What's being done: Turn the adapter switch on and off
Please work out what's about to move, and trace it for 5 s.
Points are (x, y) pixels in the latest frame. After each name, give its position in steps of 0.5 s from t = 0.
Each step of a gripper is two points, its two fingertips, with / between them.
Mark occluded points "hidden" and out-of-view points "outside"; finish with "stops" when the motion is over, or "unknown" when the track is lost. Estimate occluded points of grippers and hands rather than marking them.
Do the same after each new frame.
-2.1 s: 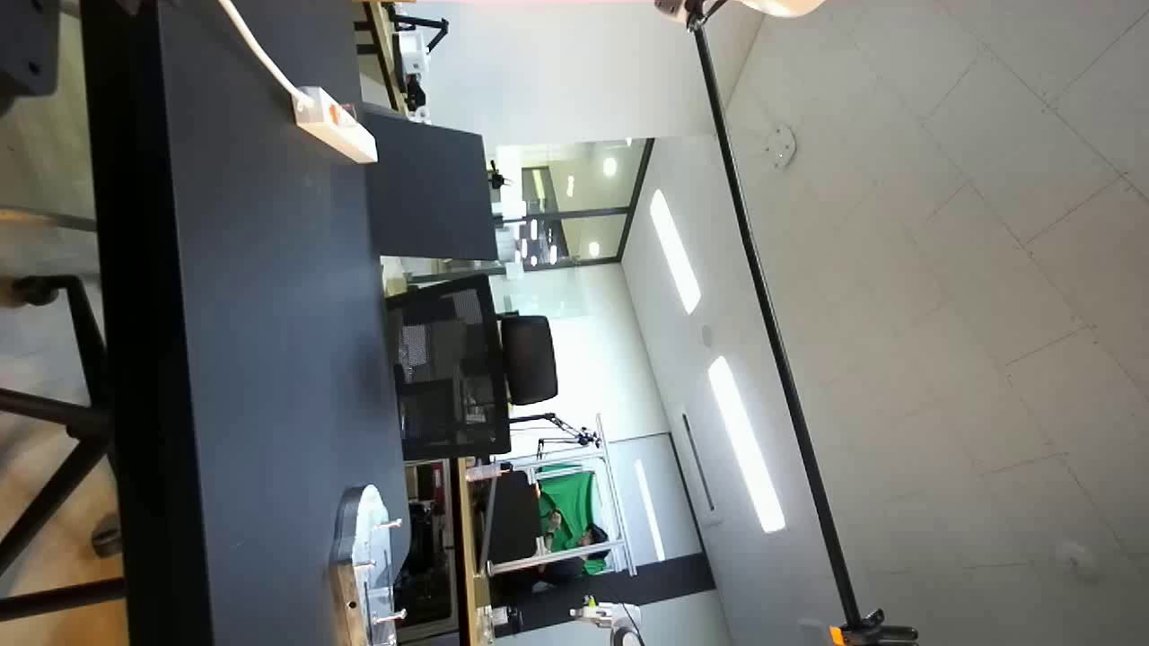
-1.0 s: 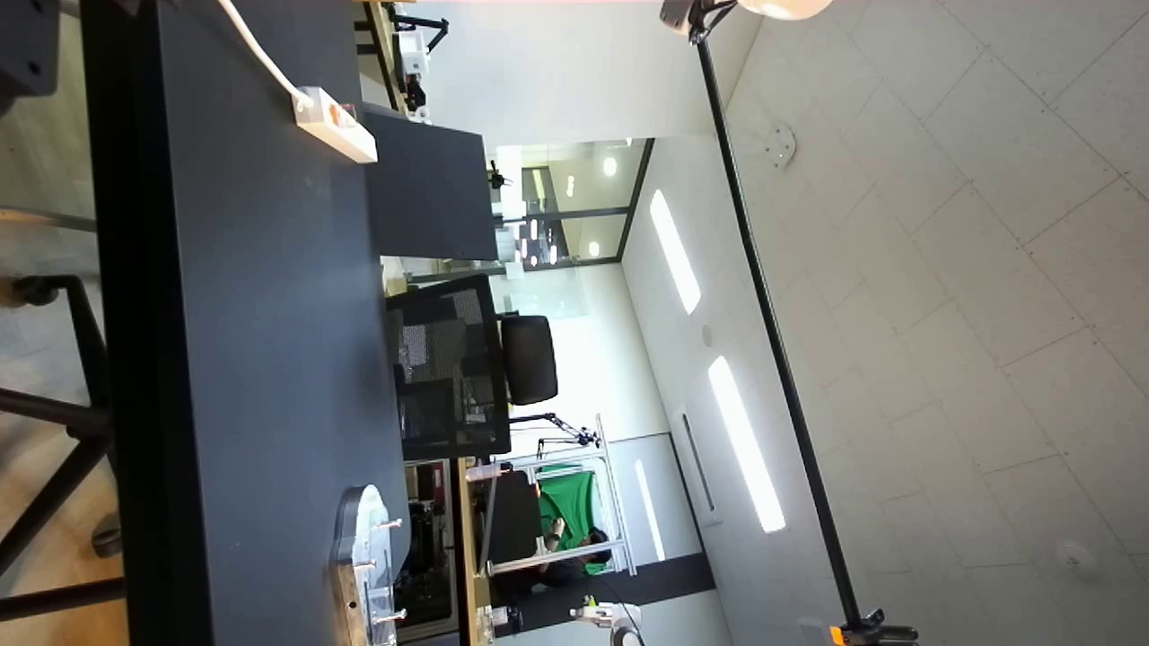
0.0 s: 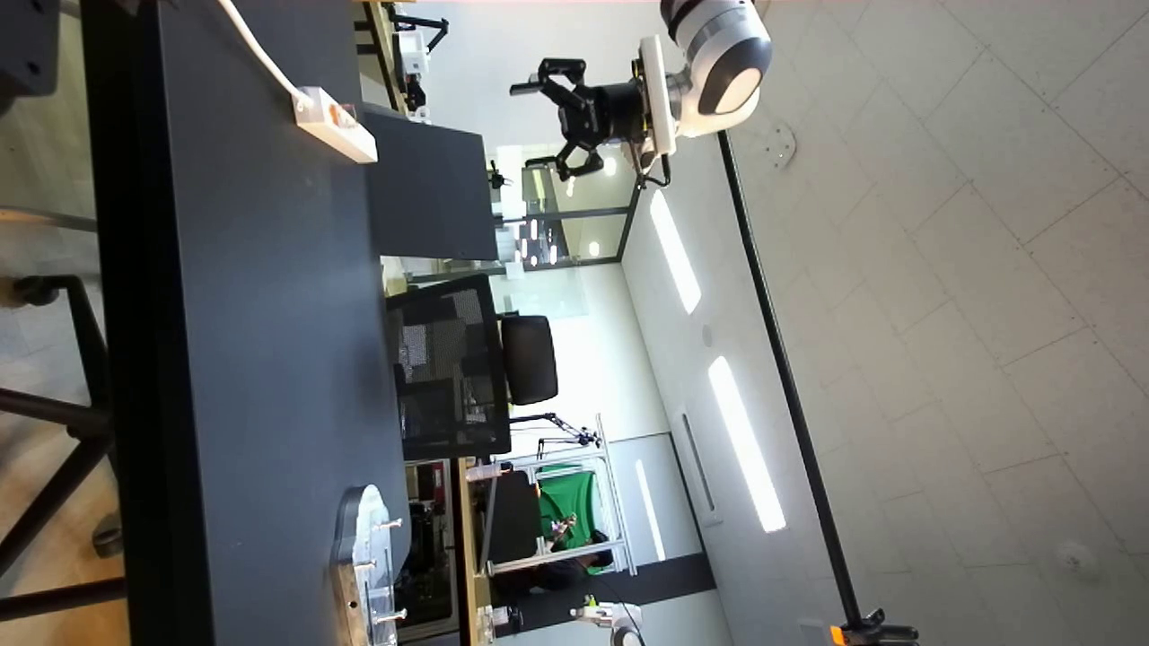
robot gripper: (510, 90)/(526, 163) (515, 88)/(531, 162) (510, 87)/(527, 160) (464, 81)/(482, 144) (397, 85)/(414, 116) (385, 89)/(397, 112) (372, 93)/(380, 108) (360, 98)/(364, 105) (349, 104)/(353, 111) (339, 108)/(342, 115) (332, 108)/(336, 116)

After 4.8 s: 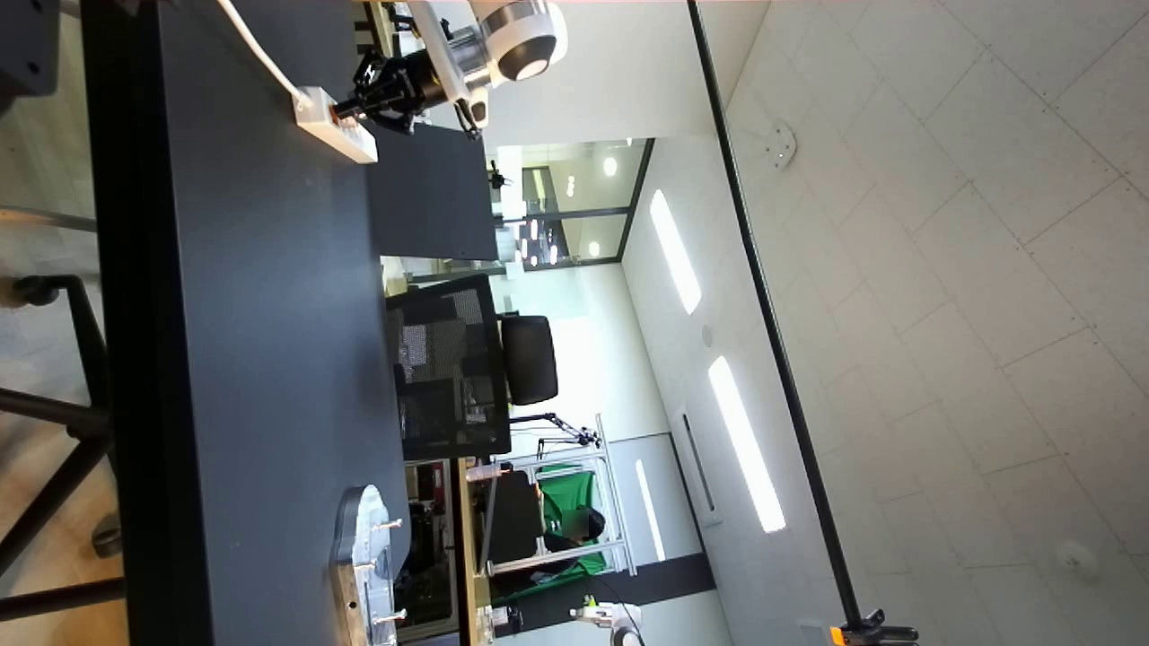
robot gripper: (332, 108)/(336, 115) (332, 109)/(336, 117) (332, 109)/(335, 117) (331, 109)/(334, 117) (330, 109)/(334, 116) (329, 106)/(332, 114) (330, 110)/(332, 117) (333, 115)/(332, 122) (334, 118)/(332, 126) (337, 119)/(333, 126) (350, 135)/(348, 140)

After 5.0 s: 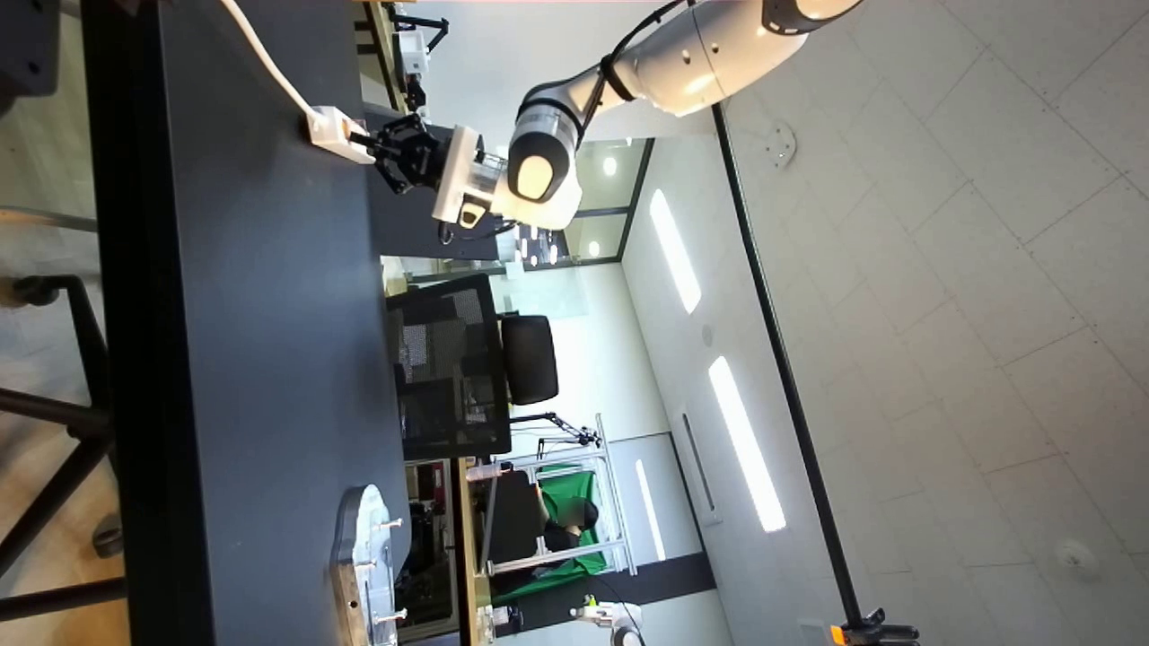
robot gripper: (350, 135)/(348, 140) (389, 124)/(389, 129) (406, 124)/(406, 129) (388, 116)/(388, 121) (371, 108)/(371, 113) (355, 104)/(355, 110) (345, 110)/(345, 118) (335, 113)/(335, 121) stops

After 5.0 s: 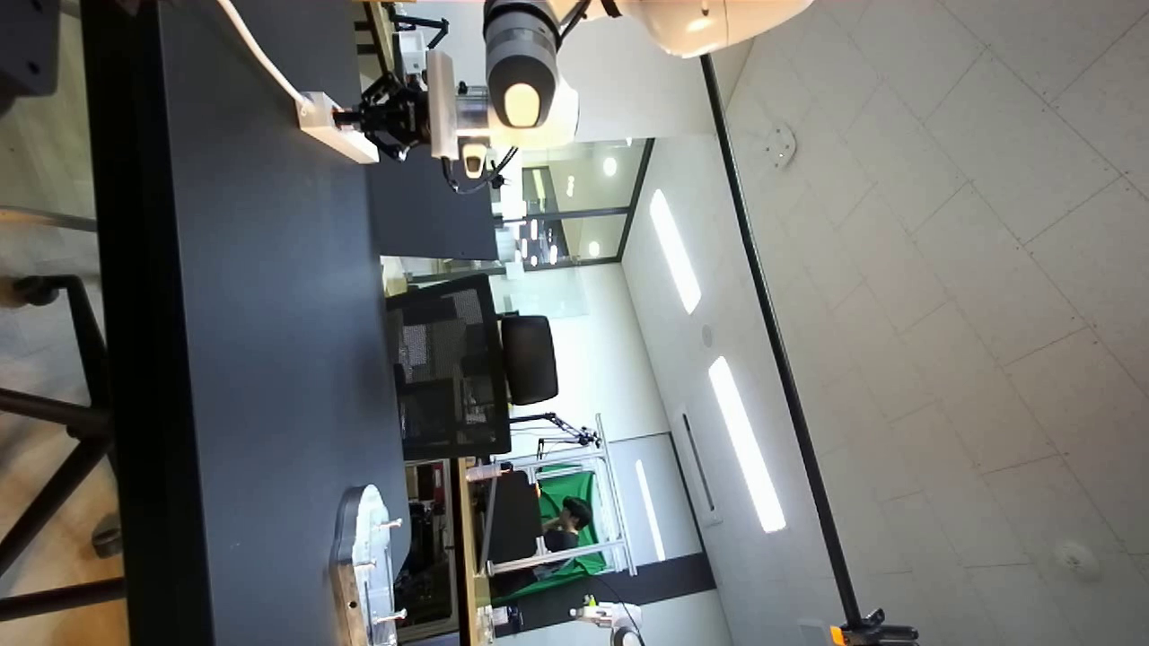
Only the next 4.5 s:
white power strip: (338, 127) (338, 127) (337, 125) (336, 123) (335, 117) (334, 111) stops
robot gripper: (334, 115)/(334, 122) (332, 113)/(334, 120) (332, 111)/(334, 119) (330, 112)/(334, 120) (330, 103)/(334, 110) (327, 90)/(332, 98) (324, 78)/(330, 85) (337, 84)/(343, 91) (400, 87)/(409, 102) (422, 54)/(440, 92)

